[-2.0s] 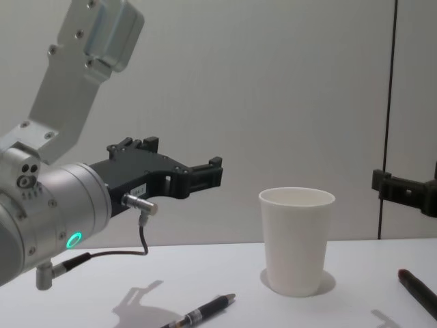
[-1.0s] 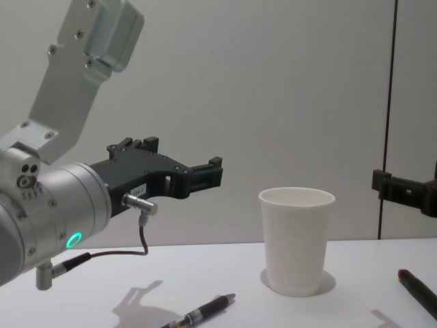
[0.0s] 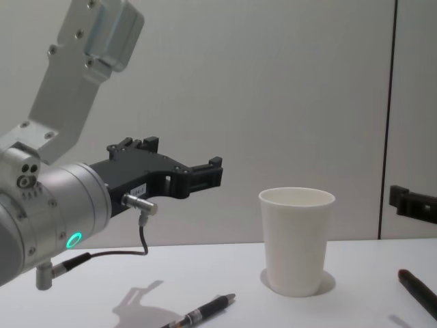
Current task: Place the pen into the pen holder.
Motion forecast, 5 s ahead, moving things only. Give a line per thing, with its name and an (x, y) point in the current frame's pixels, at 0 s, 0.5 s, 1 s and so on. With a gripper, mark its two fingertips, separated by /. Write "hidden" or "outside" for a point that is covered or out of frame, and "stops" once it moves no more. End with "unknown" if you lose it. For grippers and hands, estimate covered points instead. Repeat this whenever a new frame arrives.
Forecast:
right gripper: (395, 195)/(436, 184) (414, 208)/(436, 198) (417, 226)/(436, 217) (410, 264)/(436, 254) (402, 293)/(436, 283) (392, 302)/(436, 292) (394, 299)/(436, 288) (396, 297)/(436, 286) (397, 296)/(436, 286) (405, 296)/(436, 288) (416, 296)/(436, 290)

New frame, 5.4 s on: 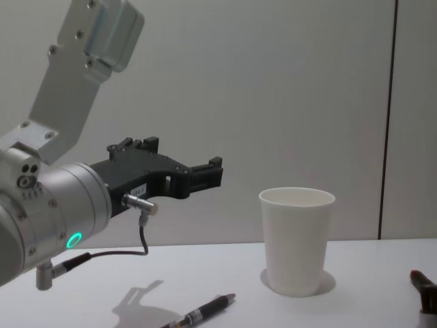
black marker with red tip: (436, 301) (432, 274) (428, 247) (416, 216) (376, 166) (333, 124) (297, 133) (285, 136) (279, 145) (300, 213) (297, 225)
white paper cup: (296, 241) (296, 241) (296, 241) (296, 241) (296, 241) (296, 241) (296, 241) (296, 241) (296, 241) (305, 237) (310, 241)
right gripper: (425, 296)/(436, 292) (420, 268)/(434, 263) (414, 241)/(431, 234) (403, 208)/(421, 201) (365, 156)/(383, 148) (324, 113)/(342, 105) (287, 124)/(305, 113) (275, 128)/(291, 117) (268, 137)/(283, 126) (251, 138)/(289, 126) (244, 136)/(300, 121)

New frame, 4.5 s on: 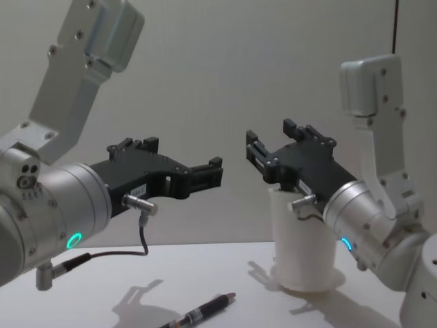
black marker with red tip: (300, 213) (297, 225) stops
left gripper: (153, 143)/(217, 165) (153, 143)/(217, 165) (153, 143)/(217, 165) (153, 143)/(217, 165) (153, 143)/(217, 165) (153, 143)/(217, 165) (154, 144)/(218, 165) (155, 144)/(219, 165) (158, 150)/(221, 170) (165, 182)/(226, 207) (163, 230)/(220, 258)
right gripper: (251, 138)/(289, 126) (244, 136)/(300, 121) (278, 120)/(338, 110) (316, 117)/(379, 110) (341, 129)/(406, 123) (360, 151)/(425, 143) (371, 167)/(435, 158) (375, 175)/(436, 165) (377, 179)/(436, 169) stops

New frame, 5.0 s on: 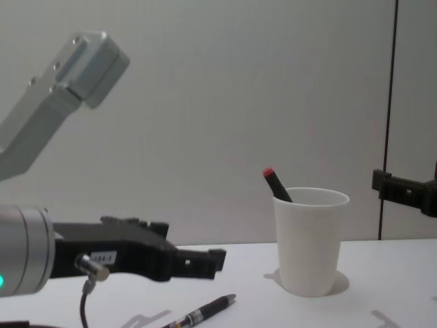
left gripper: (163, 230)/(220, 258) (156, 261)/(213, 290) (149, 293)/(207, 322) (148, 305)/(204, 327) (149, 311)/(203, 327) (149, 314)/(202, 327) (151, 314)/(200, 327) (158, 316)/(195, 327) (165, 318)/(190, 327) (166, 317)/(186, 326) (168, 317)/(182, 324)

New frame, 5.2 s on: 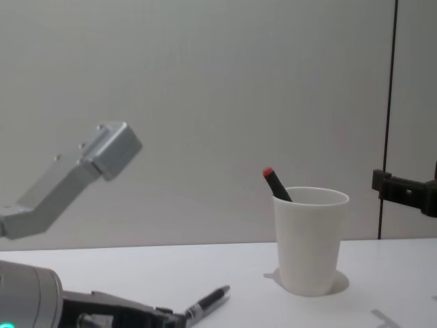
black ballpoint pen: (182, 319) (159, 248) (136, 177) (150, 122) (186, 102) (220, 93) (255, 85) (260, 83) (265, 81) stops
left gripper: (169, 316)/(181, 323) (150, 246)/(160, 251) (131, 177)/(139, 179) (146, 121)/(154, 123) (179, 103)/(188, 104) (209, 96)/(222, 97) (239, 90)/(256, 91) (244, 88)/(261, 90) (248, 87)/(265, 89) stops
right gripper: (377, 179)/(436, 169) (377, 179)/(436, 169) (377, 179)/(436, 169) (377, 179)/(436, 169) (377, 179)/(436, 169) (377, 179)/(436, 169) (377, 179)/(436, 169) (375, 161)/(433, 158) (372, 144)/(429, 147) (360, 108)/(410, 126) (340, 61)/(381, 100)

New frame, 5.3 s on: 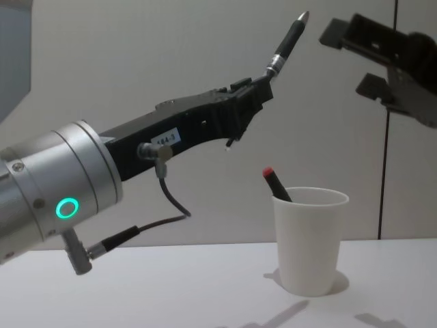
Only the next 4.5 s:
left gripper: (250, 86)/(267, 88) (250, 86)/(267, 88) (250, 86)/(267, 88) (250, 86)/(267, 88) (250, 86)/(267, 88) (250, 86)/(267, 88) (250, 86)/(267, 88) (250, 87)/(268, 89) (245, 86)/(276, 87) (233, 88)/(291, 86)
right gripper: (328, 33)/(363, 85) (300, 21)/(338, 79) (273, 10)/(312, 72) (252, 19)/(295, 79) (245, 22)/(289, 81) (244, 23)/(284, 78) (254, 33)/(273, 65) (261, 41)/(272, 57) (264, 43)/(273, 56) (264, 44)/(273, 57)

